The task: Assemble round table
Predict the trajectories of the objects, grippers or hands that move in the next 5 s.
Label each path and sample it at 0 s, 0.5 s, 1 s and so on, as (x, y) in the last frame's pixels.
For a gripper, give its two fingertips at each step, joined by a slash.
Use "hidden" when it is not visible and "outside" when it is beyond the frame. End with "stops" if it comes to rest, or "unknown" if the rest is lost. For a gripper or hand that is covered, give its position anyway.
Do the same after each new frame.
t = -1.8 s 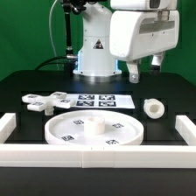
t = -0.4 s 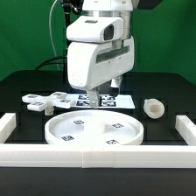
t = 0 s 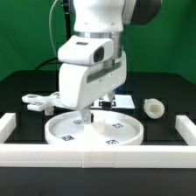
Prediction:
white round tabletop: (94, 130) (94, 130) (95, 130) (102, 131) (113, 132) (123, 133) (131, 133) stops
gripper: (90, 121)/(105, 110) (86, 131)/(102, 119) (89, 129)/(99, 122) (91, 130)/(101, 122) (109, 134)/(116, 125) (120, 134)/(127, 125) (126, 134)/(133, 125) (125, 134)/(135, 123) (119, 103)/(134, 95) (122, 97)/(142, 92) (121, 98)/(148, 94)

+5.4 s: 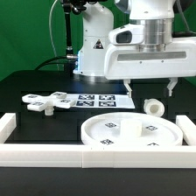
white cylindrical table leg: (154, 108) (154, 108) (154, 108) (154, 108) (154, 108) (154, 108) (154, 108) (151, 93) (149, 84) stops
gripper: (137, 97)/(166, 96) (139, 98)/(168, 98) (140, 98)/(169, 98) (141, 98)/(169, 99) (139, 104)/(167, 105) (141, 110)/(168, 111) (146, 112)/(163, 112) (144, 96)/(161, 96) (139, 89)/(158, 87) (139, 85)/(158, 82) (139, 89)/(159, 86)

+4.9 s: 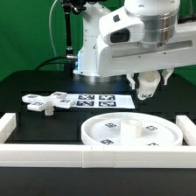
white cylindrical table leg: (148, 85) (146, 89) (137, 94) (133, 96) (134, 98) (137, 99) (135, 104) (136, 105) stops
gripper: (138, 88)/(158, 85) (136, 87)/(157, 84) (129, 89)/(150, 88) (122, 89)/(143, 89) (125, 91)/(146, 91) (128, 93)/(148, 92) (125, 100)/(146, 99) (122, 100)/(150, 100) (117, 83)/(151, 82) (116, 85)/(150, 84) (121, 88)/(154, 84)

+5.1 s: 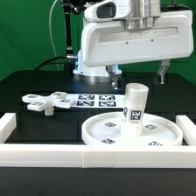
gripper: (122, 88)/(155, 84) (120, 94)/(152, 90) (121, 95)/(148, 92) (125, 95)/(145, 92) (124, 94)/(146, 94) (124, 92)/(140, 94) (127, 91)/(139, 94) (137, 91)/(138, 96) (138, 90)/(139, 98) (134, 91)/(145, 97) (125, 94)/(152, 96)

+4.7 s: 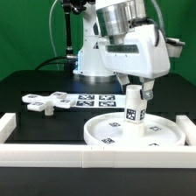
gripper: (128, 93)/(148, 97) (124, 95)/(154, 96) (121, 96)/(156, 94) (122, 98)/(154, 92) (131, 100)/(154, 93) (133, 102)/(146, 94) (136, 105)/(136, 95) (141, 105)/(128, 95) (141, 103)/(133, 97) (139, 103)/(133, 97) (133, 103)/(141, 98)

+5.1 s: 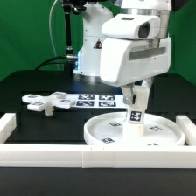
gripper: (131, 103)/(142, 99) (129, 102)/(145, 99) (124, 101)/(145, 101) (125, 100)/(145, 102) (127, 100)/(142, 103) (133, 100)/(138, 105) (136, 99)/(135, 105) (132, 98)/(139, 106) (126, 99)/(149, 104) (122, 102)/(153, 102) (122, 103)/(154, 99)

